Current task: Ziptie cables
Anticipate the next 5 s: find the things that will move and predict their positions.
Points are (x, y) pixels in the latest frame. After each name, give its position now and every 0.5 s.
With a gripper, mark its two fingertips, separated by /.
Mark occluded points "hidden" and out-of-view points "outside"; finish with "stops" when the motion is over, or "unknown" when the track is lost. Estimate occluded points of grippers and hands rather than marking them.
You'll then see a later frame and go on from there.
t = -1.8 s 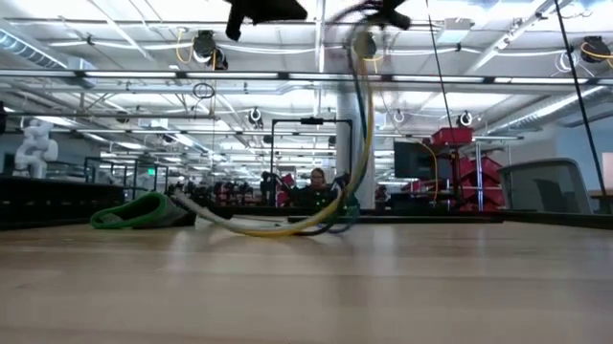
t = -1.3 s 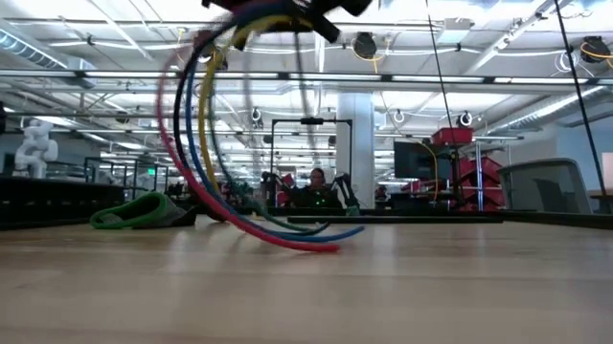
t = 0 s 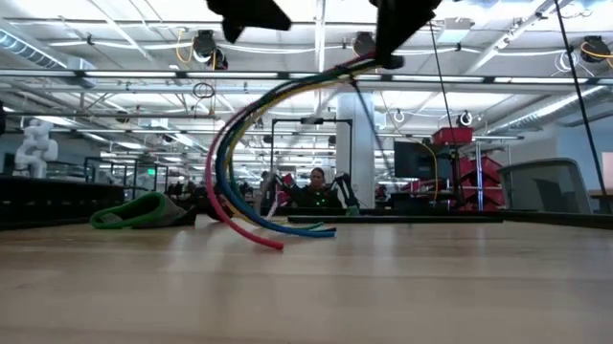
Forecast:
multicolored cable bundle: (263, 143) (251, 94) (233, 183) (226, 208) (222, 208) (218, 208) (219, 208) (228, 207) (321, 229) (350, 229) (350, 229)
black looped zip tie: (364, 107) (287, 49) (251, 175) (247, 211) (246, 212) (245, 212) (246, 212) (261, 208) (373, 229) (410, 226) (410, 226)
black straight zip tie: (259, 219) (259, 219) (255, 220) (253, 220) (252, 220) (251, 220) (251, 220) (257, 221) (326, 246) (359, 245) (359, 245)
gray sock with green cuff: (148, 211) (148, 211) (145, 211) (142, 211) (141, 211) (140, 211) (140, 211) (130, 211) (117, 211) stops
robot's left gripper: (290, 27)/(290, 27) (212, 14)/(212, 14) outside (183, 23)/(183, 23) (172, 58)/(172, 58) (178, 54)/(178, 54) (178, 55)/(178, 55) (178, 55)/(178, 55) (197, 46)/(197, 46) (214, 92)/(214, 92) (243, 124)/(243, 124)
robot's right gripper: (377, 59)/(377, 59) (314, 31)/(314, 31) (330, 4)/(330, 4) (314, 96)/(315, 96) (247, 176)/(260, 173) (259, 210)/(270, 206) (275, 232)/(282, 229) (293, 209)/(295, 210) (483, 258)/(476, 257) (498, 201)/(459, 200) (399, 152)/(426, 174)

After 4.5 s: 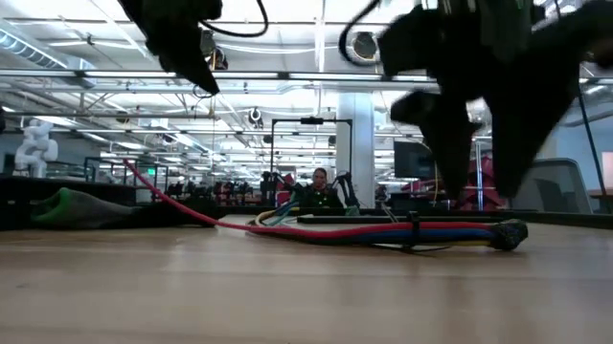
multicolored cable bundle: (350, 229) (350, 229) (350, 229) (350, 229) (350, 229) (342, 228) (306, 222) (290, 209) (281, 201) (277, 198) (271, 197)
black looped zip tie: (410, 226) (410, 226) (410, 226) (410, 226) (410, 226) (399, 222) (368, 194) (350, 171) (339, 157) (333, 150) (328, 143)
black straight zip tie: (359, 245) (359, 245) (359, 245) (359, 245) (359, 245) (358, 243) (345, 237) (333, 236) (328, 235) (324, 235) (318, 235)
robot's left gripper: (214, 92)/(214, 92) (243, 124)/(243, 124) (281, 128)/(280, 128) (270, 151)/(270, 151) (272, 152)/(272, 152) (274, 150)/(274, 150) (310, 96)/(310, 96) (336, 107)/(336, 107) (311, 162)/(311, 162) (319, 150)/(322, 146) (313, 149)/(327, 121)
robot's right gripper: (498, 201)/(459, 200) (399, 152)/(426, 174) (385, 199)/(417, 218) (363, 216)/(398, 243) (351, 235)/(381, 263) (367, 253)/(370, 255) (343, 185)/(343, 185) (324, 152)/(324, 152) (319, 144)/(319, 144) (315, 141)/(315, 141) (308, 130)/(308, 130)

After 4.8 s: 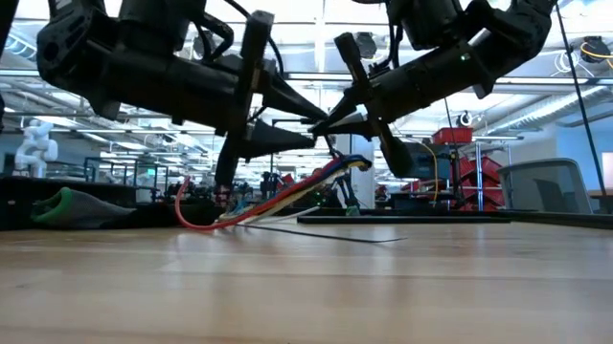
multicolored cable bundle: (273, 197) (269, 196) (264, 195) (262, 194) (266, 192) (265, 196) (264, 196) (264, 194) (264, 192) (267, 188) (269, 182)
black looped zip tie: (329, 145) (325, 140) (321, 136) (317, 130) (316, 121) (313, 124) (312, 123) (312, 120) (313, 116) (317, 109) (320, 89)
black straight zip tie: (319, 235) (317, 235) (316, 234) (315, 234) (314, 234) (305, 234) (307, 234) (312, 234) (317, 234) (323, 233) (334, 230)
robot's left gripper: (319, 144)/(329, 120) (319, 142)/(333, 114) (319, 151)/(336, 128) (327, 146)/(328, 144) (328, 145)/(330, 143) (325, 148)/(327, 146) (326, 146)/(328, 144) (326, 144)/(327, 142) (330, 138)/(331, 136) (333, 135)/(339, 125) (333, 139)/(343, 119)
robot's right gripper: (310, 133)/(310, 133) (306, 126)/(306, 126) (305, 122)/(305, 122) (303, 115)/(303, 115) (299, 98)/(299, 98) (299, 92)/(299, 92) (298, 97)/(300, 104) (300, 122)/(312, 142) (300, 124)/(306, 137) (301, 111)/(301, 112) (306, 95)/(306, 95)

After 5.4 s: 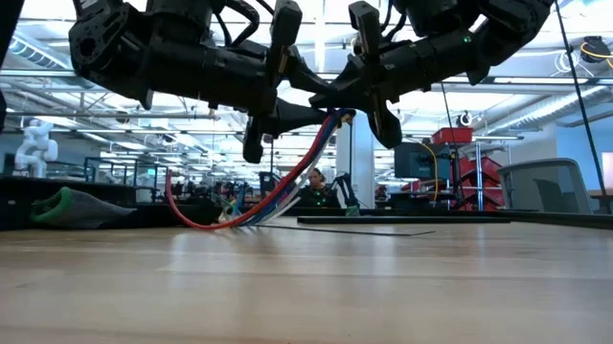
multicolored cable bundle: (270, 183) (271, 185) (280, 186) (263, 182) (268, 186) (273, 190) (270, 186) (271, 186) (276, 182) (275, 180) (285, 191)
black looped zip tie: (324, 93) (321, 94) (322, 88) (318, 83) (323, 97) (329, 110) (325, 97) (322, 94) (325, 84) (320, 77) (332, 98)
robot's left gripper: (336, 115)/(345, 95) (329, 118)/(330, 116) (328, 122)/(328, 122) (323, 149)/(323, 149) (333, 145)/(334, 143) (328, 129)/(333, 120) (321, 123)/(333, 100) (317, 125)/(330, 103) (333, 104)/(338, 98) (331, 120)/(331, 120) (354, 140)/(354, 140)
robot's right gripper: (310, 105)/(310, 105) (309, 102)/(309, 102) (305, 87)/(305, 87) (302, 72)/(302, 72) (315, 116)/(315, 116) (312, 108)/(312, 108) (308, 97)/(308, 97) (306, 89)/(306, 89) (305, 80)/(305, 80) (301, 73)/(301, 73) (297, 62)/(297, 62)

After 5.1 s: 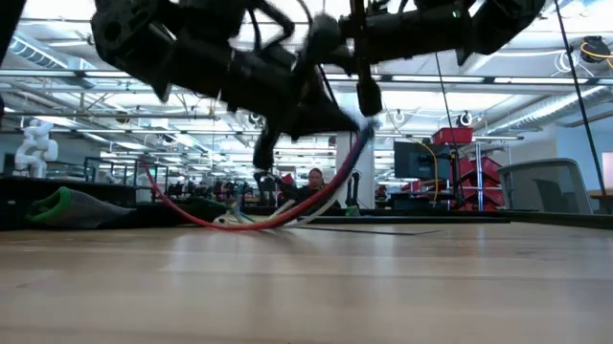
multicolored cable bundle: (287, 194) (318, 220) (324, 226) (324, 226) (324, 226) (326, 226) (335, 214) (336, 146) (325, 41) (267, 79) (208, 117)
black looped zip tie: (335, 103) (381, 176) (390, 197) (390, 199) (390, 199) (390, 199) (409, 185) (419, 105) hidden hidden (280, 87)
black straight zip tie: (342, 230) (344, 233) (345, 233) (345, 233) (345, 233) (345, 233) (345, 232) (346, 228) (338, 227) (311, 225) (284, 223)
robot's left gripper: (361, 142)/(361, 142) (378, 144)/(383, 133) (401, 107)/(411, 86) (318, 0)/outside (268, 1)/outside (266, 6)/outside outside outside outside stops
robot's right gripper: (296, 54)/(296, 54) (329, 113)/(333, 118) (427, 106)/(442, 103) (466, 123)/(457, 132) (455, 209)/(432, 206) (431, 241)/(414, 234) (452, 248)/(451, 248) (410, 98)/(411, 99) outside (223, 30)/(224, 32) (268, 69)/(269, 70)

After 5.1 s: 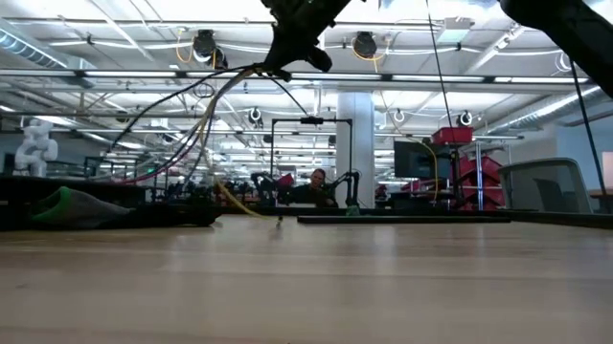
multicolored cable bundle: (196, 124) (259, 111) (318, 100) (272, 119) (238, 142) (268, 188) (320, 211) (352, 212) (362, 217) stops
black looped zip tie: (280, 87) (324, 72) (375, 57) (331, 78) (297, 102) (324, 158) (392, 201) (437, 204) (446, 216) stops
black straight zip tie: (279, 223) (248, 228) (244, 228) (244, 228) (244, 228) (252, 228) (313, 229) (375, 230) (383, 231) stops
robot's right gripper: (268, 70)/(269, 71) (309, 38)/(310, 39) (341, 41)/(342, 42) (311, 68)/(312, 69) (269, 81)/(270, 82) (318, 156)/(318, 156) (440, 208)/(440, 207) (456, 191)/(457, 183) (333, 117)/(361, 132) (170, 94)/(185, 127) (106, 125)/(123, 158)

